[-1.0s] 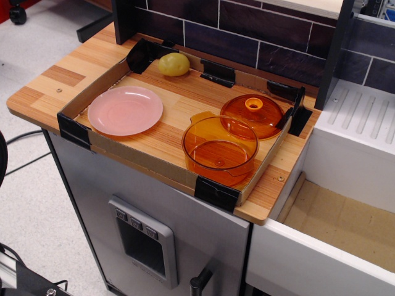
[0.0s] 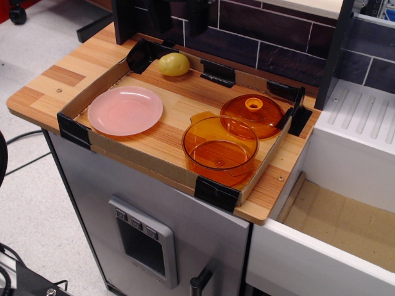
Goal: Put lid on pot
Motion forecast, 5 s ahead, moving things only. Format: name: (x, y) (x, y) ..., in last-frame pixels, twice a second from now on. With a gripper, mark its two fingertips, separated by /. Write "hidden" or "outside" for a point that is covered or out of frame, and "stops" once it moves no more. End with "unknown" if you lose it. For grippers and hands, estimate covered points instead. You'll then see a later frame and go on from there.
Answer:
orange transparent lid: (252, 117) (252, 117) (252, 117) (252, 117) (252, 117) (253, 117) (254, 118) (256, 110) (260, 102) (257, 84) (239, 99)
black robot gripper: (164, 31)/(196, 35) (202, 53)/(238, 58) (226, 65)/(264, 72) (232, 93)/(271, 102) (236, 112)/(275, 121) (238, 113)/(270, 122) (243, 111)/(264, 117) (244, 104)/(264, 109) (248, 94)/(269, 97) (243, 76)/(264, 78) (223, 89)/(244, 94)

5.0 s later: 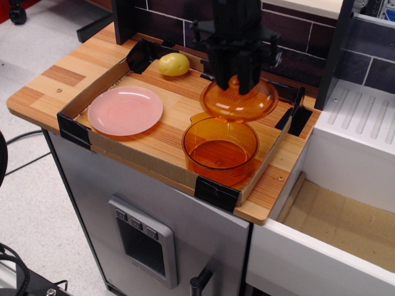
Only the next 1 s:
orange transparent lid: (239, 99) (229, 116) (222, 130)
black robot gripper: (223, 89)/(244, 94) (214, 107)/(232, 115) (207, 120)/(224, 129)

